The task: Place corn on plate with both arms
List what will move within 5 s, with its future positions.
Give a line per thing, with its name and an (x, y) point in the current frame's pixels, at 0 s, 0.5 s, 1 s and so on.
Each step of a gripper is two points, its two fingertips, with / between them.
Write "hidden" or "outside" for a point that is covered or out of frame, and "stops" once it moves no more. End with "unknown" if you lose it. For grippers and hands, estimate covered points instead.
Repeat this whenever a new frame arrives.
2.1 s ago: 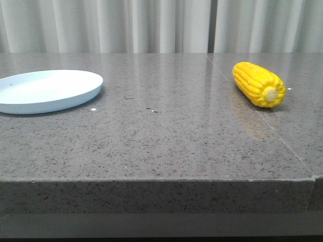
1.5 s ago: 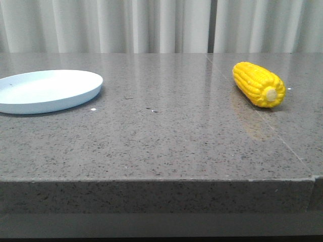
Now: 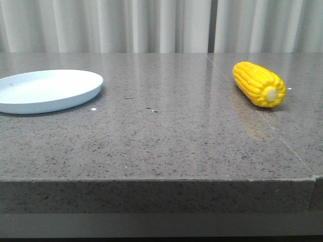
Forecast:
light blue plate: (45, 91) (45, 91) (45, 91) (45, 91) (45, 91) (49, 93) (63, 86) (124, 89) (151, 97) (151, 99) (151, 99)
left gripper: outside outside outside outside (21, 98)/(0, 100) (13, 100)/(0, 102) (15, 76)/(5, 77) (76, 76)/(67, 77) (104, 73)/(85, 76) outside outside

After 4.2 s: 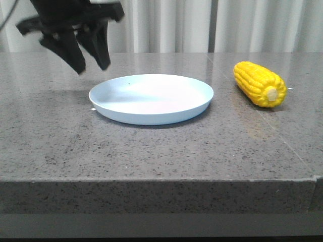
yellow corn cob: (259, 84) (259, 84) (259, 84) (259, 84) (259, 84) (260, 85) (254, 64) (211, 50) (174, 73) (161, 86) (152, 89)
right gripper: outside outside outside outside (289, 31)/(322, 35) (255, 67)/(294, 70) (235, 64)/(271, 63) (192, 52)/(224, 46) (153, 76)/(184, 68) (140, 84)/(181, 82) (142, 48)/(179, 50)

